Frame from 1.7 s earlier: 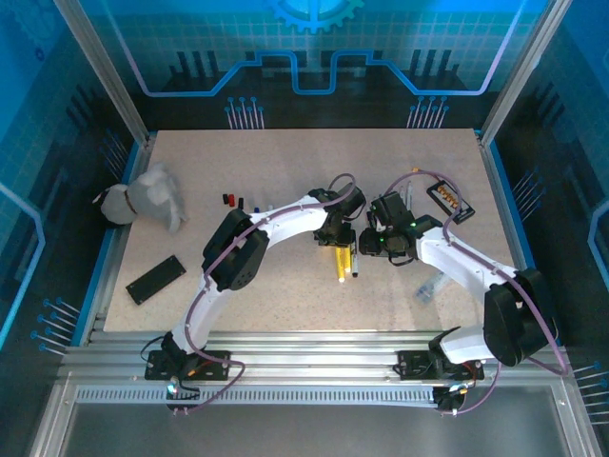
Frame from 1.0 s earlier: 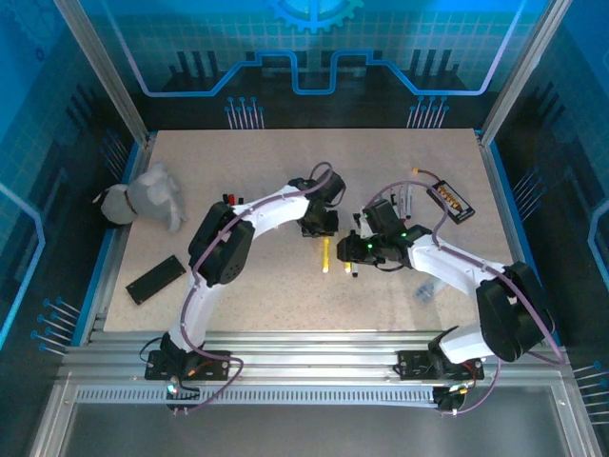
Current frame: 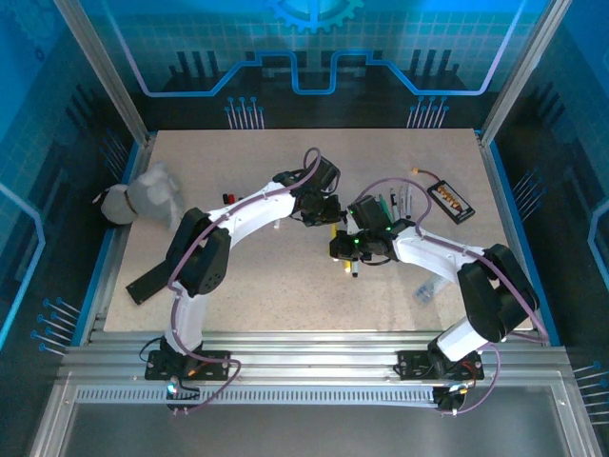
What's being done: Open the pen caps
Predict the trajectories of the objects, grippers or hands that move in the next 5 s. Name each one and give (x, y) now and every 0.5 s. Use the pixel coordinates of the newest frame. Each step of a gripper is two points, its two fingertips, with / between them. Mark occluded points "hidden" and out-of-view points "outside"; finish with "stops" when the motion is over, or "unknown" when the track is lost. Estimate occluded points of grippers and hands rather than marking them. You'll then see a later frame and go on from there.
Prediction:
yellow highlighter: (333, 237) (332, 240) (331, 244) (356, 235) (369, 228) stops
robot's left gripper: (332, 220)/(335, 220) (330, 223)/(336, 221) (328, 222)/(332, 221) (304, 194)/(307, 194) (294, 220)/(298, 219) (291, 226)/(296, 225) (291, 220)/(299, 220) (291, 218)/(299, 217) (296, 212)/(305, 211) (332, 221)/(342, 221) (337, 229)/(348, 228)
robot's right gripper: (332, 252)/(333, 252) (330, 252)/(332, 252) (328, 259)/(330, 259) (350, 274)/(352, 274) (372, 238)/(374, 238) (371, 240)/(373, 239) (372, 239)/(378, 238) (372, 239)/(382, 237) (370, 232)/(381, 231) (371, 234)/(386, 234) (372, 240)/(387, 240)

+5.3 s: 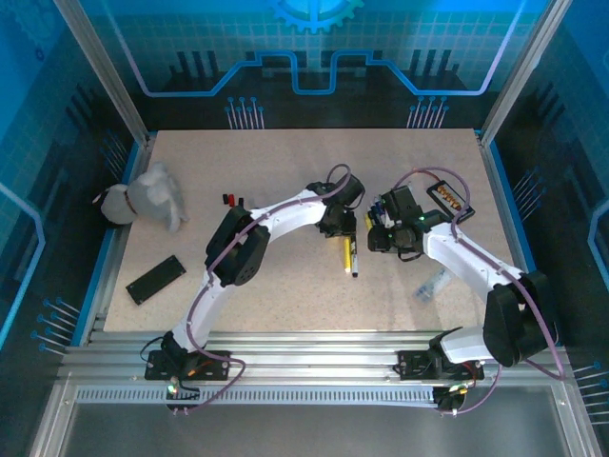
yellow highlighter: (347, 252) (341, 249) (335, 246) (332, 243) (332, 239) (331, 236) (340, 242) (351, 252) (359, 254) (363, 247) (367, 240)
robot's left gripper: (338, 234)/(348, 233) (340, 232)/(348, 232) (340, 230)/(343, 231) (323, 219)/(325, 218) (328, 216)/(329, 216) (326, 215)/(332, 214) (329, 214)/(332, 214) (314, 181)/(318, 180) (312, 222)/(316, 221) (301, 228)/(305, 228) (296, 228)/(300, 228)
robot's right gripper: (374, 242)/(389, 243) (372, 242)/(387, 243) (359, 244)/(371, 245) (337, 248)/(349, 250) (322, 240)/(334, 244) (326, 244)/(328, 245) (325, 242)/(327, 243) (333, 291)/(334, 291) (366, 243)/(368, 243) (370, 238)/(372, 238) (369, 240)/(371, 240)

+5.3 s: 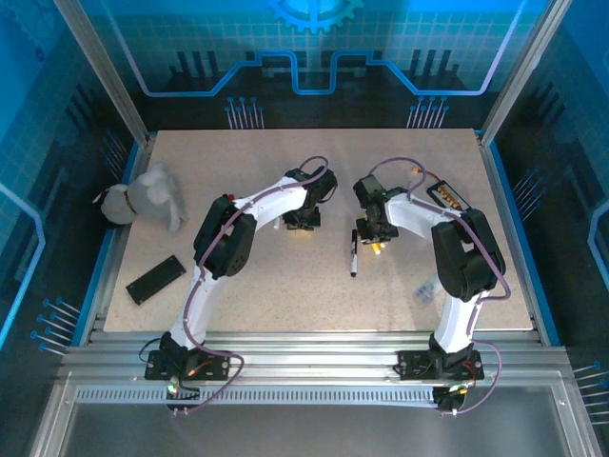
black and white marker: (354, 254) (352, 254) (351, 254) (349, 254) (347, 254) (343, 255) (334, 257) (333, 250) (330, 245) stops
black marker cap: (354, 235) hidden hidden hidden hidden (337, 237) (328, 238) (328, 230) (326, 228) stops
robot's left gripper: (293, 227)/(301, 228) (294, 220)/(302, 221) (301, 204)/(311, 204) (304, 209)/(314, 209) (306, 211)/(316, 210) (307, 219)/(320, 216) (313, 220)/(326, 217) (317, 224)/(330, 221) (322, 228)/(330, 227) (328, 226)/(331, 225) (327, 225)/(331, 224)
robot's right gripper: (369, 239)/(377, 238) (369, 232)/(378, 231) (348, 240)/(363, 238) (345, 259)/(358, 257) (345, 260)/(351, 259) (345, 259)/(346, 259) (335, 261)/(336, 261) (334, 255)/(335, 255) (330, 248)/(331, 249) (327, 250)/(336, 251) (328, 250)/(329, 250)

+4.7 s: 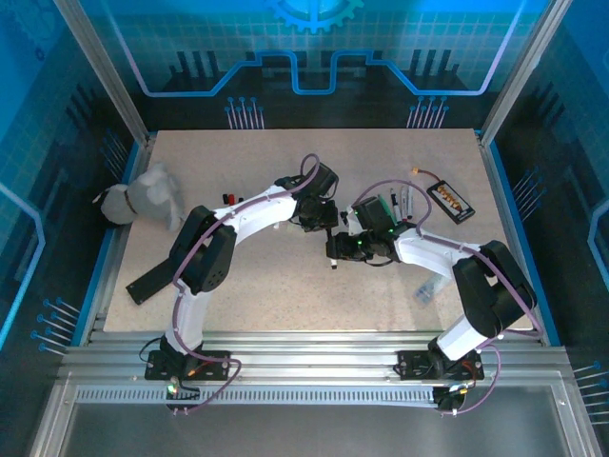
black and white marker: (331, 244) (329, 242) (339, 244) (336, 236) (337, 282) (357, 261) (361, 245) (364, 239) (359, 244) (353, 245) (353, 245)
black marker cap: (328, 227) (326, 225) (336, 226) (335, 218) hidden hidden (317, 221) (315, 224) (314, 229) stops
robot's left gripper: (328, 226)/(331, 225) (325, 222)/(329, 221) (339, 226)/(343, 226) (336, 218)/(339, 217) (309, 158)/(312, 156) (321, 206)/(325, 205) (316, 222)/(320, 221) (314, 225)/(317, 225) (310, 227)/(318, 227) (306, 212)/(315, 211) (251, 197)/(286, 199)
robot's right gripper: (328, 252)/(337, 252) (328, 250)/(328, 250) (342, 253)/(343, 253) (334, 243)/(335, 243) (335, 312)/(336, 312) (362, 259)/(363, 259) (360, 249)/(361, 249) (362, 245)/(367, 245) (361, 242)/(371, 242) (365, 231)/(374, 230) (379, 233)/(415, 231)

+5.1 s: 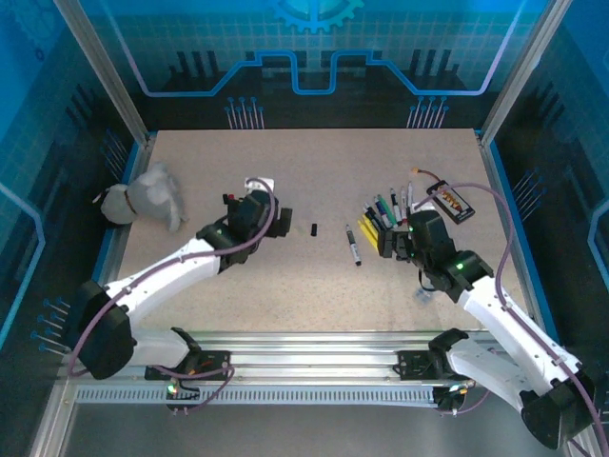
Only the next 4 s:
robot's left gripper: (245, 203)/(281, 209) (187, 226)/(223, 224) (183, 216)/(217, 210) (191, 216)/(224, 213) stops
robot's right gripper: (387, 236)/(423, 236) (394, 230)/(431, 229) (420, 229)/(456, 232) (420, 218)/(454, 224) (424, 211)/(459, 217) (397, 222)/(430, 219) (397, 210)/(430, 207) (395, 213)/(428, 209) (392, 214)/(424, 209)

